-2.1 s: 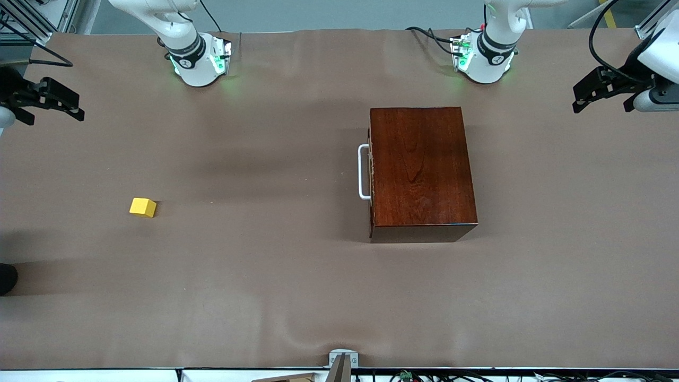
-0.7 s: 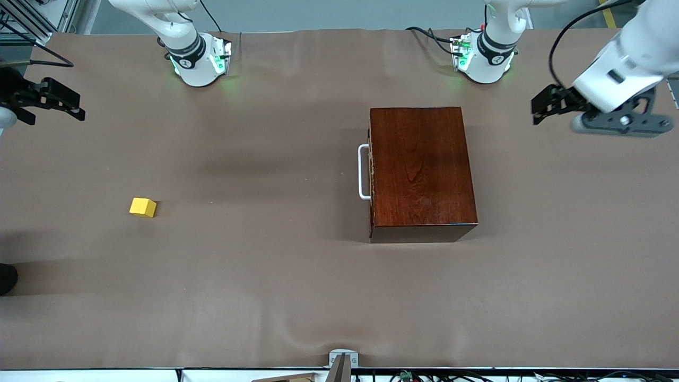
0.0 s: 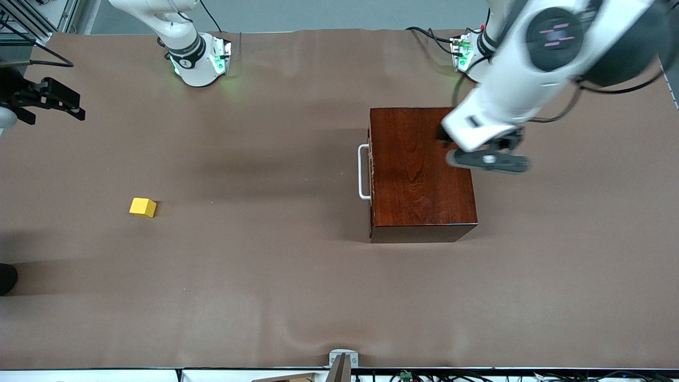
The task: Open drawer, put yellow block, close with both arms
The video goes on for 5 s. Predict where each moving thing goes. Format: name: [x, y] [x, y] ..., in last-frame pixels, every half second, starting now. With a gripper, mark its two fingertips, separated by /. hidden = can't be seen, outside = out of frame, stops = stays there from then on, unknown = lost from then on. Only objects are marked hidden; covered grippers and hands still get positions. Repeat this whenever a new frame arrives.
wooden drawer with white handle: [412, 173] [412, 173] [412, 173] [412, 173] [412, 173] [409, 173] [405, 173] [392, 174] [379, 174] [367, 175] [364, 175]
robot's left gripper: [445, 145]/[487, 150] [367, 162]/[404, 164] [330, 170]/[362, 169] [328, 173]/[358, 170] [335, 175]/[363, 170] [336, 177]/[363, 171] [327, 179]/[355, 173] [310, 177]/[339, 173] [298, 177]/[328, 174] [284, 175]/[314, 174] [281, 175]/[312, 174]
robot's right gripper: [37, 120]/[82, 116] [37, 120]/[82, 116] [37, 120]/[82, 116] [37, 120]/[82, 116] [37, 120]/[82, 116] [37, 122]/[82, 118] [27, 129]/[71, 127] [35, 148]/[77, 148] [37, 163]/[78, 163] [44, 183]/[82, 184] [58, 187]/[94, 188]

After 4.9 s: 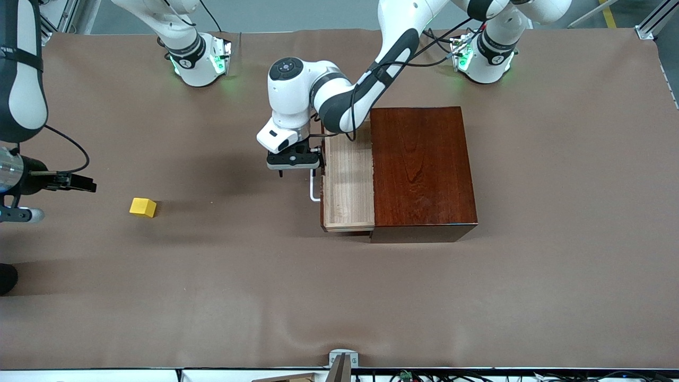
robot's left gripper: [281, 175]/[312, 174] [285, 166]/[317, 163] [348, 149]/[387, 139] [454, 158]/[499, 147] [535, 157]/[585, 148] [556, 142]/[606, 139] [559, 136]/[608, 134] [567, 135]/[616, 134] [572, 130]/[620, 130] stops
robot's right gripper: [56, 186]/[92, 188] [63, 189]/[98, 191] [67, 198]/[100, 201] [82, 200]/[114, 203] [101, 202]/[130, 204] [113, 205]/[141, 207] [121, 207]/[148, 209] [131, 208]/[150, 209] [136, 203]/[151, 205] [126, 202]/[142, 204] [120, 196]/[136, 199]

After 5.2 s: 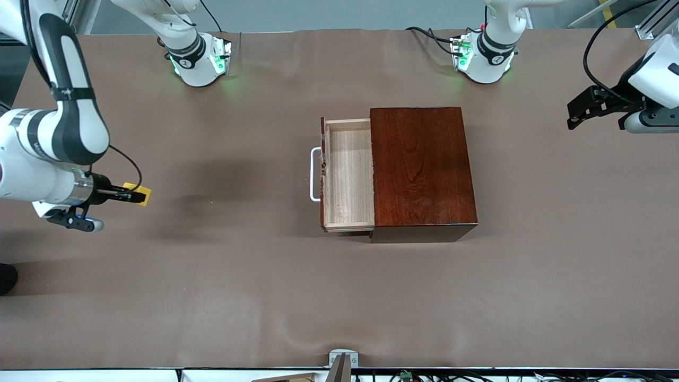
yellow block: [137, 194] [165, 182] [197, 170] [230, 157] [262, 149] [292, 146] [317, 149] [340, 155] [346, 157] [344, 161] [343, 163]
robot's right gripper: [126, 193]/[142, 197] [153, 180]/[170, 188] [182, 169]/[197, 179] [221, 154]/[234, 168] [254, 140]/[264, 156] [285, 139]/[293, 156] [317, 145]/[322, 162] [335, 148]/[339, 166] [343, 151]/[346, 168] [341, 154]/[344, 171] [339, 153]/[343, 175]

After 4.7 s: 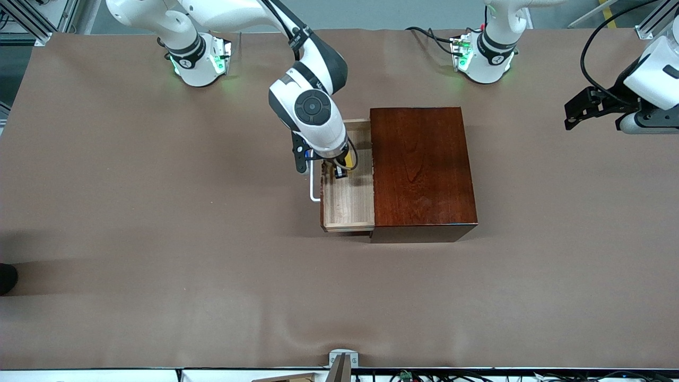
wooden drawer with white handle: [364, 175] [364, 175] [364, 175] [364, 175] [364, 175] [364, 175] [364, 175] [364, 175] [364, 175] [376, 174] [394, 173]
robot's left gripper: [568, 127]/[616, 127] [564, 128]/[611, 128] [534, 128]/[580, 129] [484, 142]/[527, 142] [406, 157]/[444, 150] [339, 174]/[372, 160] [300, 181]/[328, 165] [277, 186]/[300, 170] [283, 188]/[303, 170] [300, 191]/[317, 171] [326, 194]/[341, 170]
robot's right gripper: [340, 155]/[343, 172] [338, 151]/[343, 179] [331, 153]/[335, 183] [312, 158]/[314, 191] [273, 153]/[279, 188] [232, 151]/[242, 186] [190, 150]/[206, 184] [150, 149]/[172, 179] [122, 144]/[152, 166] [86, 128]/[125, 140] [64, 122]/[106, 125]

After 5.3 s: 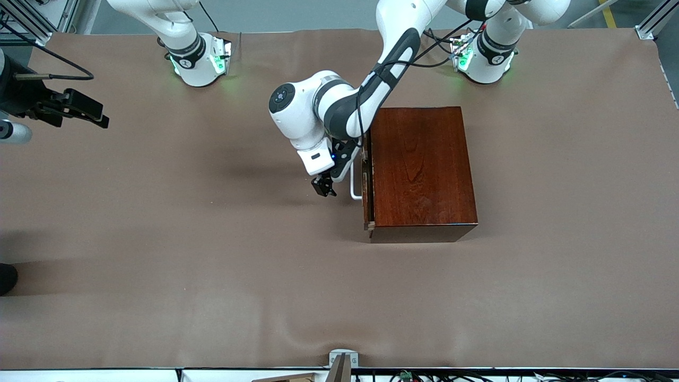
robot's left gripper: [334, 194]/[347, 169] [342, 191]/[354, 165] [334, 189]/[350, 165] [331, 173]/[358, 151] [385, 168]/[420, 148] [463, 155]/[506, 143] [509, 144]/[555, 136] [540, 144]/[588, 137] [569, 132]/[617, 131] [555, 119]/[603, 119] [564, 107]/[612, 107]
robot's right gripper: [63, 122]/[106, 124] [63, 119]/[105, 118] [46, 120]/[88, 119] [41, 120]/[84, 118] stops

